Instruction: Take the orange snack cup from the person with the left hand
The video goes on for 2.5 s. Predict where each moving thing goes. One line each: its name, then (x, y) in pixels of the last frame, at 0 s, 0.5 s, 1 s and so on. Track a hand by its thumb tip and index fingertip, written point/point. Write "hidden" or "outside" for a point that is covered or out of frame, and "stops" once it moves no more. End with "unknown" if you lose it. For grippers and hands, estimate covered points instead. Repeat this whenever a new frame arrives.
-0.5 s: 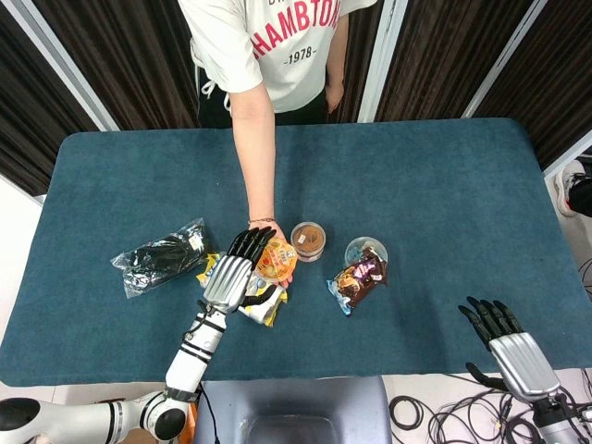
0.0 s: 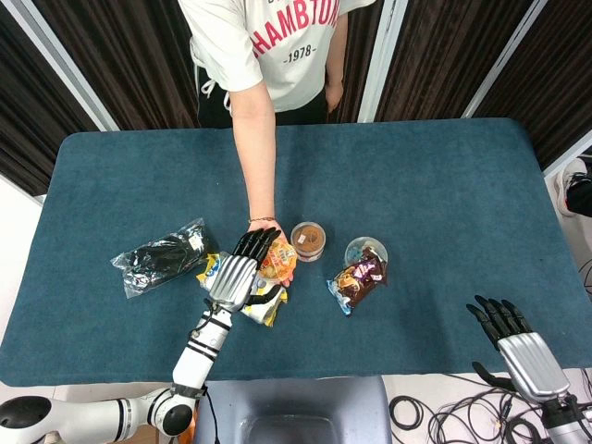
orange snack cup: (277, 260) (278, 261) (279, 258) (230, 277) (178, 308) (169, 314)
left robot hand: (279, 286)/(280, 231) (283, 285)/(286, 237) (284, 283)/(286, 253) (235, 302)/(237, 272) (186, 330)/(182, 299) (178, 339)/(159, 294)
human hand (with bracelet) on the left: (243, 264)/(278, 289) (244, 263)/(278, 289) (245, 265)/(280, 291) (231, 257)/(267, 277) (220, 245)/(252, 264) (218, 239)/(252, 258)

